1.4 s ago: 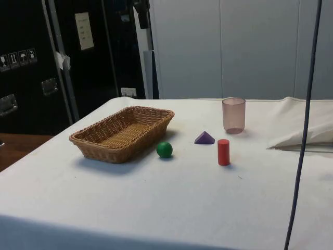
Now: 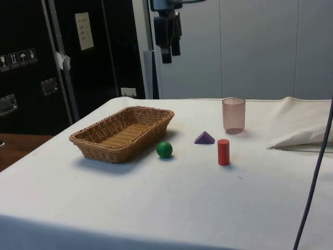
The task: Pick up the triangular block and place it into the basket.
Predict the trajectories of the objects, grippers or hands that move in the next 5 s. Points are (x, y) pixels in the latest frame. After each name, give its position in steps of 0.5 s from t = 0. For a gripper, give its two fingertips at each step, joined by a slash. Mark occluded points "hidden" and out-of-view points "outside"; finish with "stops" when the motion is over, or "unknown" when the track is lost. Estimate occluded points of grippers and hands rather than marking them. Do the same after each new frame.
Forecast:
purple triangular block: (204, 139) (204, 139) (204, 139) (204, 139) (204, 139) (204, 139) (205, 137) (202, 132) (191, 120) (177, 106) (162, 97)
black robot gripper: (167, 63)/(176, 55) (178, 81)/(185, 72) (186, 99)/(191, 88) (191, 112)/(196, 101) (197, 125)/(201, 113) (201, 137)/(205, 125) (203, 139)/(205, 132) (200, 134)/(202, 129) (189, 121)/(191, 116) (174, 108)/(177, 103) (159, 98)/(162, 94)

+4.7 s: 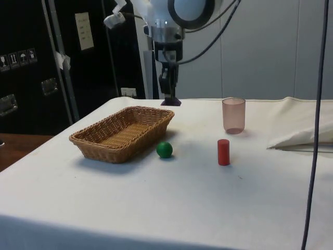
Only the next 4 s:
purple triangular block: (171, 101) (155, 94) (137, 98) (130, 112) (130, 125) (132, 128) (133, 129) stops
black robot gripper: (169, 102)/(172, 97) (152, 96)/(156, 91) (134, 99)/(138, 95) (126, 115)/(131, 110) (126, 129)/(131, 122) (121, 125)/(129, 116) (115, 116)/(126, 106) (108, 107)/(121, 95) (101, 99)/(116, 85)

